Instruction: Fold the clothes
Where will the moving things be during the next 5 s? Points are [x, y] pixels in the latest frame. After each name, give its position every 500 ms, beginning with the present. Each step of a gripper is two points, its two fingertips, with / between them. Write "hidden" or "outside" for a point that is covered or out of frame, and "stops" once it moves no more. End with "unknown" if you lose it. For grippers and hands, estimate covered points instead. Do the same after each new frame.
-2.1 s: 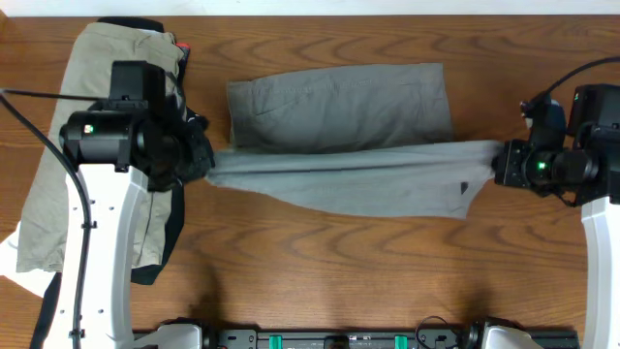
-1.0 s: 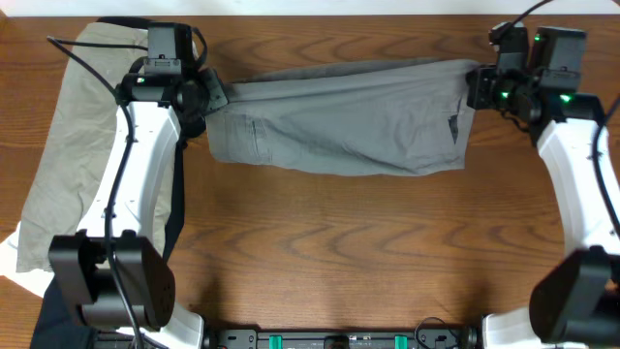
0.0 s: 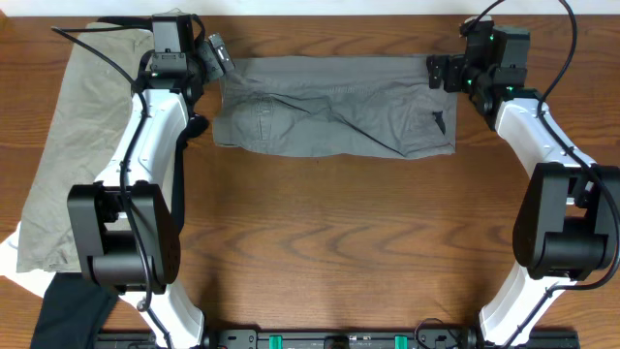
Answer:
robot's left gripper: [179, 68]/[220, 50] [211, 87]/[253, 82] [227, 78]/[270, 84] [267, 100]/[294, 109] [270, 66]/[297, 75] [274, 50]/[301, 59] [236, 72]/[266, 76] [224, 71]/[260, 73] [227, 96]/[259, 98] [226, 100]/[258, 102] [221, 95]/[255, 97]
robot's right gripper: [429, 60]/[471, 56] [417, 75]/[459, 71] [406, 80]/[447, 73] [406, 83]/[446, 77] [406, 86]/[446, 80] [406, 89]/[446, 83] [407, 87]/[448, 82] [406, 94]/[430, 91] [402, 112]/[403, 112] [424, 137]/[424, 137] [446, 131]/[446, 131]

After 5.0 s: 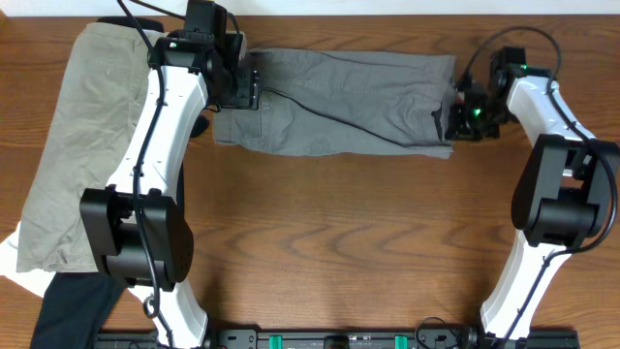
dark gray shorts: [334, 102] [334, 102] [334, 102] [334, 102] [334, 102] [336, 102] [338, 106] [327, 107] [353, 110] [373, 106] [380, 106]
robot's left gripper: [221, 95]/[255, 97] [186, 80]/[225, 78] [186, 78]/[229, 77] [202, 98]/[240, 96] [208, 108]/[244, 104] [227, 107]/[260, 104] [242, 120]/[243, 119] [227, 111]/[227, 111] [302, 97]/[302, 98] [362, 87]/[363, 87] [392, 95]/[393, 96]
robot's right gripper: [446, 131]/[446, 131] [422, 94]/[422, 94] [414, 112]/[414, 112] [414, 115]/[414, 115] [414, 115]/[414, 115] [415, 115]/[415, 115] [417, 117]/[417, 117] [404, 124]/[404, 124] [399, 125]/[399, 125] stops

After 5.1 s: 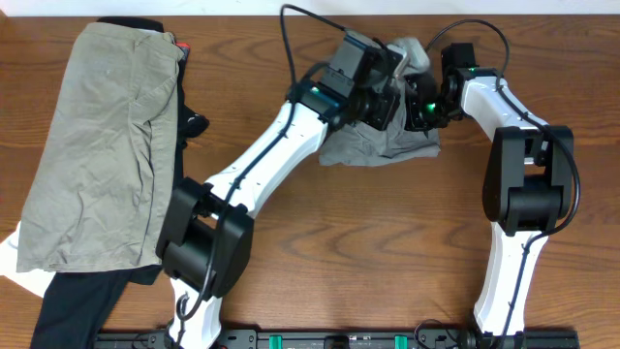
robot's left gripper: [395, 101]/[398, 103] [366, 85]/[405, 100] [290, 60]/[332, 63] [243, 68]/[285, 68] stops
robot's right gripper: [396, 125]/[396, 125] [399, 127]/[399, 127] [433, 94]/[440, 94] [419, 108]/[438, 106] [408, 127]/[419, 125] [431, 118]/[431, 118] [434, 121]/[434, 121] [409, 123]/[409, 123] [419, 164]/[419, 164] [423, 90]/[423, 90] [425, 73]/[425, 73]

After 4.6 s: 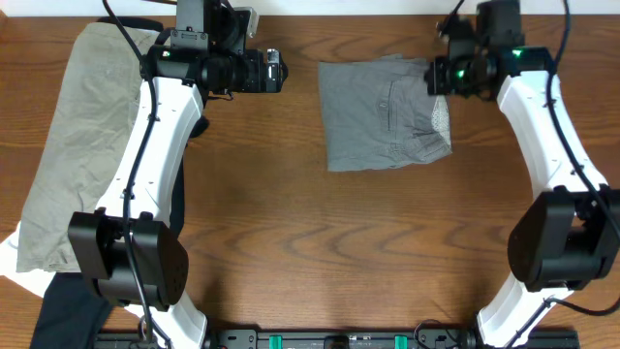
dark gray shorts: [384, 114] [384, 114] [384, 114] [384, 114] [384, 114] [374, 113] [418, 89] [478, 72] [537, 65] [544, 63] [537, 61]
robot's right gripper: [428, 73]/[428, 73] [423, 79]/[423, 79] [412, 89]/[426, 89] [436, 107]/[467, 108] [422, 126]/[447, 128] [415, 125]/[415, 125] [443, 107]/[443, 107] [544, 118]/[544, 118] [551, 117]/[551, 117] [527, 104]/[527, 104] [526, 105]/[526, 105]

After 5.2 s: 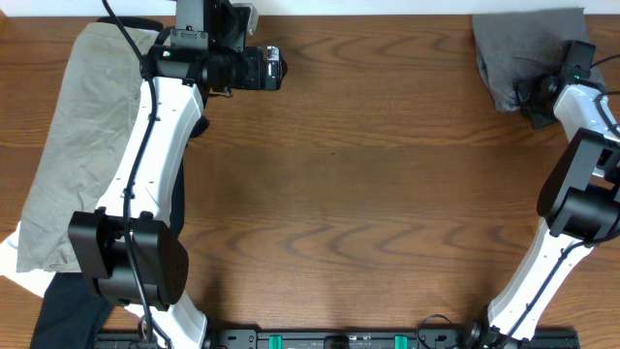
robot's right gripper: [526, 105]/[526, 105] [516, 90]/[527, 114] [530, 78]/[557, 116] [543, 25]/[594, 48] [546, 60]/[604, 80] [525, 121]/[588, 130] [474, 174]/[528, 180] [464, 192]/[514, 198] stops

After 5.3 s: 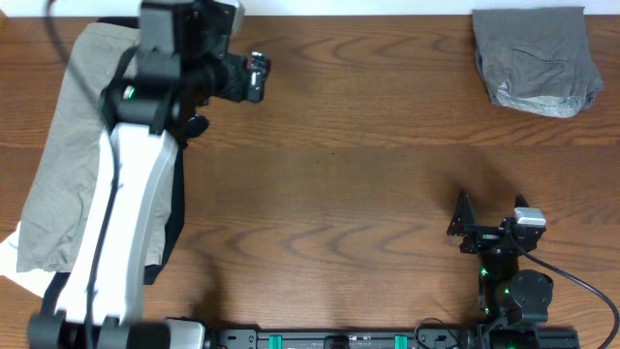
robot's left gripper: [215, 52]/[266, 65] [180, 112]/[235, 123] [177, 178]/[230, 185] [180, 190]/[232, 197] stops

